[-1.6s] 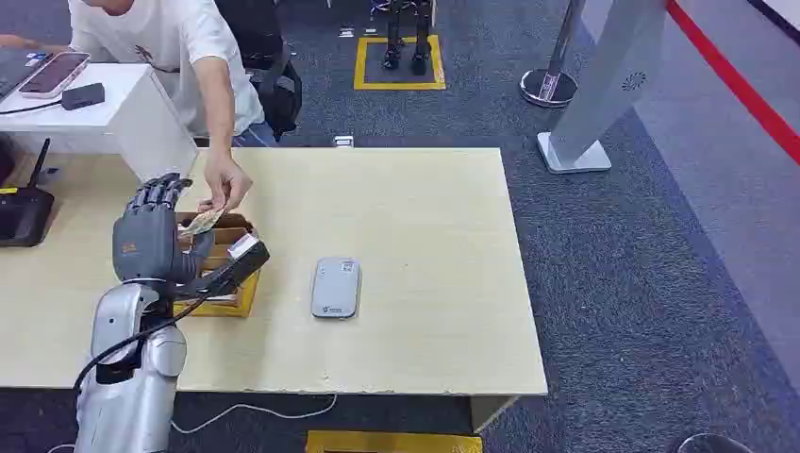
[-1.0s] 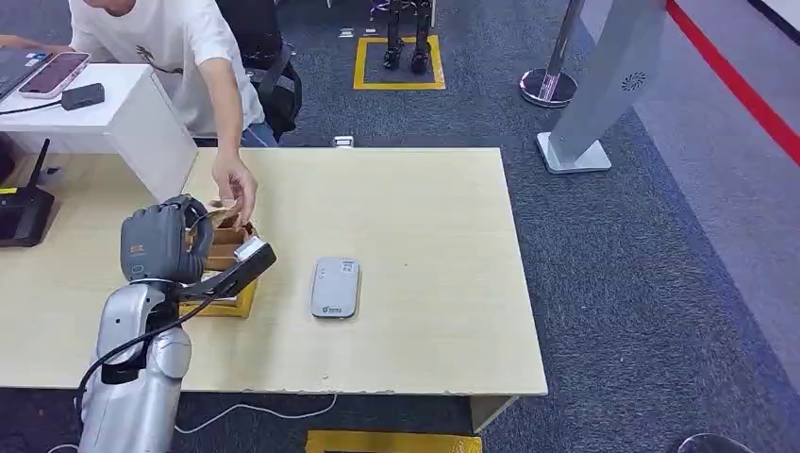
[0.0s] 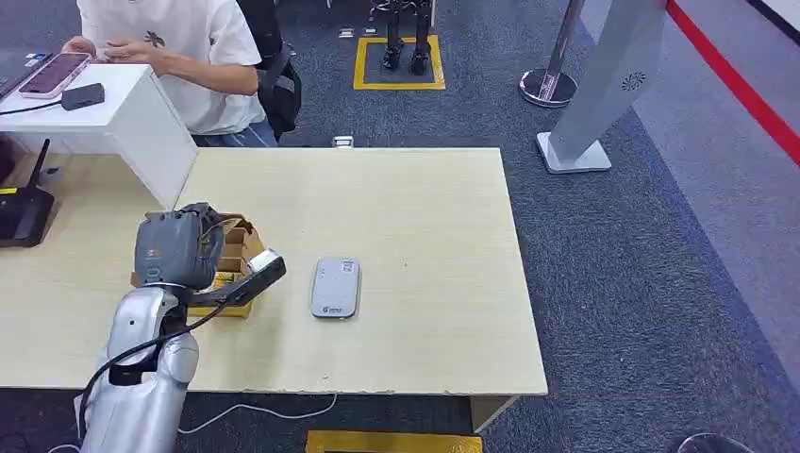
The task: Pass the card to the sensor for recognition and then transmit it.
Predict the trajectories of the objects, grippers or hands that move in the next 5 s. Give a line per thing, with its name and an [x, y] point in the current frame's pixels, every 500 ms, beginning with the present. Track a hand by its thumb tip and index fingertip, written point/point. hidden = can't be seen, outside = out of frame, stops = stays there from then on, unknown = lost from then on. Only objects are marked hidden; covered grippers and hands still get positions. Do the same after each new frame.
yellow-green picture card: [224, 226] [250, 233] [277, 240] [297, 251] [308, 263] [317, 272] [323, 281] [325, 285] [325, 285] [281, 256] [209, 208]
left robot hand: [216, 230]/[214, 222] [245, 237]/[244, 228] [273, 244]/[273, 234] [295, 254]/[296, 244] [305, 267]/[306, 257] [316, 275]/[317, 266] [324, 284]/[327, 275] [328, 289]/[331, 279] [328, 289]/[331, 279] [283, 260]/[284, 250] [208, 212]/[206, 202]
human hand on the right: [110, 43]/[104, 51] [122, 49]/[119, 58] [133, 55]/[134, 64] [141, 60]/[143, 69] [142, 61]/[144, 70] [141, 60]/[144, 69] [141, 60]/[144, 69] [141, 59]/[144, 69] [141, 60]/[144, 70] [121, 52]/[116, 62] [86, 36]/[68, 49]
human hand on the left: [88, 44]/[68, 51] [101, 48]/[83, 55] [115, 52]/[98, 59] [126, 56]/[109, 62] [129, 58]/[111, 63] [129, 58]/[111, 63] [129, 59]/[113, 63] [129, 59]/[113, 63] [129, 57]/[113, 63] [114, 54]/[95, 63] [86, 51]/[65, 64]

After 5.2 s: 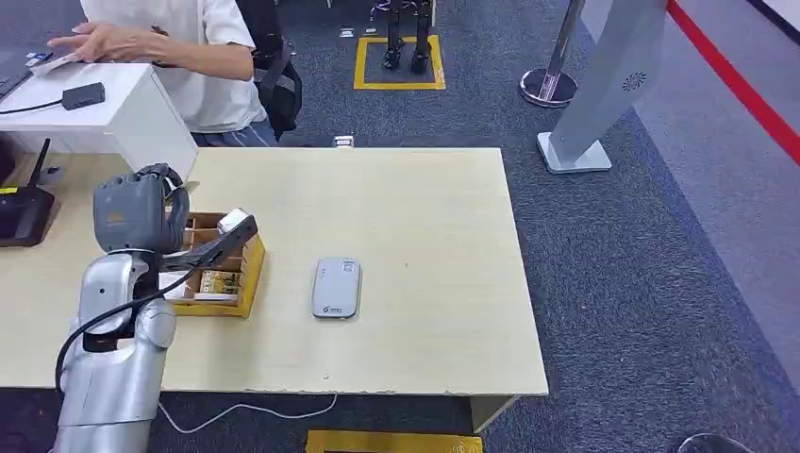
yellow-green picture card: [180, 189] [116, 194] [61, 210] [59, 205] [120, 189] [215, 174] stops
left robot hand: [179, 193]/[175, 183] [114, 199]/[109, 189] [61, 218]/[55, 206] [51, 217]/[48, 202] [74, 222]/[56, 178] [122, 230]/[83, 148] [151, 239]/[120, 156] [201, 259]/[184, 178] [251, 280]/[247, 200] [241, 313]/[241, 234] [216, 344]/[216, 266]
human hand on the right: [72, 30]/[49, 44] [120, 93]/[129, 105] [64, 203]/[82, 229] [68, 196]/[79, 209] [127, 174]/[135, 183] [213, 156]/[221, 167] [215, 168]/[219, 177] stops
human hand on the left: [75, 50]/[52, 64] [60, 45]/[31, 48] [60, 43]/[35, 41] [60, 40]/[30, 27] [42, 37]/[17, 21] [15, 35]/[0, 25] outside outside outside outside outside

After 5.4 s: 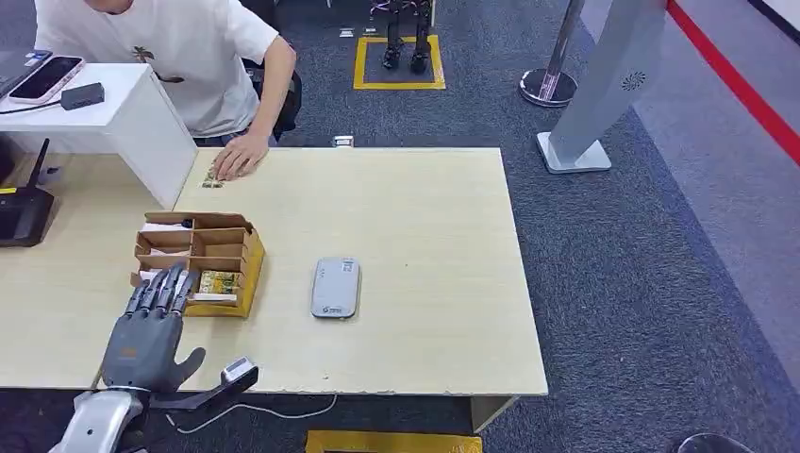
pale picture card: [168, 284] [168, 284] [168, 284] [168, 284] [168, 284] [168, 284] [178, 287] [188, 290] [188, 287] [176, 266] [163, 244]
left robot hand: [201, 352]/[191, 274] [176, 344]/[160, 268] [179, 335]/[159, 260] [188, 326]/[168, 252] [194, 318]/[172, 245] [201, 314]/[181, 241] [201, 305]/[188, 260] [200, 296]/[195, 279] [198, 291]/[194, 280] [184, 270]/[181, 258] [169, 248]/[165, 235]

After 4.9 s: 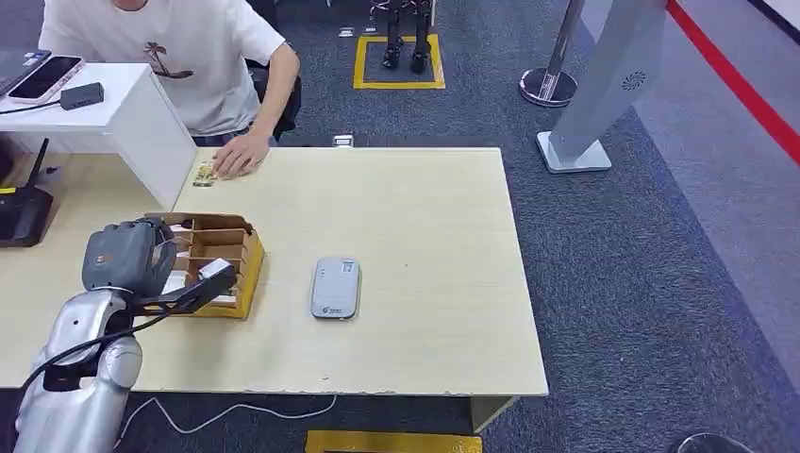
pale picture card: [164, 244] [157, 238] [152, 228] [153, 216] [191, 184] [233, 161] [237, 170] stops
left robot hand: [170, 248]/[166, 235] [161, 242]/[157, 230] [150, 234]/[148, 221] [150, 230]/[148, 208] [172, 235]/[154, 186] [198, 237]/[156, 171] [208, 241]/[158, 177] [212, 270]/[161, 198] [210, 294]/[161, 219] [210, 307]/[162, 232] [218, 325]/[169, 251]
human hand on the right: [212, 165]/[218, 174] [194, 176]/[198, 187] [168, 203]/[175, 209] [158, 210]/[165, 215] [189, 172]/[195, 181] [223, 145]/[228, 160] [225, 159]/[229, 174] [223, 165]/[227, 181] [233, 190]/[245, 208] [242, 216]/[261, 235] [239, 211]/[254, 226]
human hand on the left: outside outside outside outside outside outside [22, 27]/[2, 18] [6, 43]/[0, 38] stops

